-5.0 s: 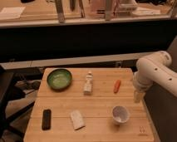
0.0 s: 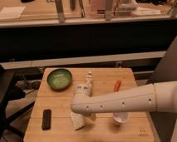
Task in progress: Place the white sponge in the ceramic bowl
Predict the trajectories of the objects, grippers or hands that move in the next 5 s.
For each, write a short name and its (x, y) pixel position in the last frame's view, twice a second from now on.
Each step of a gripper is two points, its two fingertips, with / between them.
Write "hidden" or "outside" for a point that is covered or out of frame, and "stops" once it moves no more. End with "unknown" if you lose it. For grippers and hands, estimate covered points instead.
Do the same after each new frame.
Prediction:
robot's right gripper: (95, 120)/(78, 108) (93, 121)/(76, 109) (92, 121)/(76, 110) (91, 121)/(75, 111) (86, 117)/(79, 112) (83, 112)/(82, 111) (83, 111)/(81, 109) (87, 113)/(78, 106) (91, 117)/(75, 106) (86, 113)/(77, 107) (83, 109)/(78, 107)

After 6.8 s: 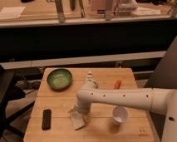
white sponge: (78, 120) (78, 120) (78, 120) (79, 120) (80, 118) (79, 113) (76, 107) (73, 101) (70, 97) (66, 93) (63, 89)
robot's right gripper: (88, 122)/(70, 113) (88, 122)/(71, 114) (87, 122)/(72, 115) (81, 119)/(78, 118) (82, 117)/(80, 116) (81, 111)/(80, 110) (79, 106)/(78, 106) (76, 100)/(75, 100) (73, 96)/(72, 95) (69, 92)/(67, 91) (66, 89)/(65, 88)

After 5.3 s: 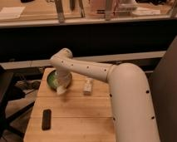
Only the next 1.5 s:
white sponge: (62, 87) (61, 85) (60, 84) (60, 83)
robot's right gripper: (65, 87)/(64, 86) (64, 84)/(63, 84) (64, 83)/(63, 83) (63, 82)/(62, 82)

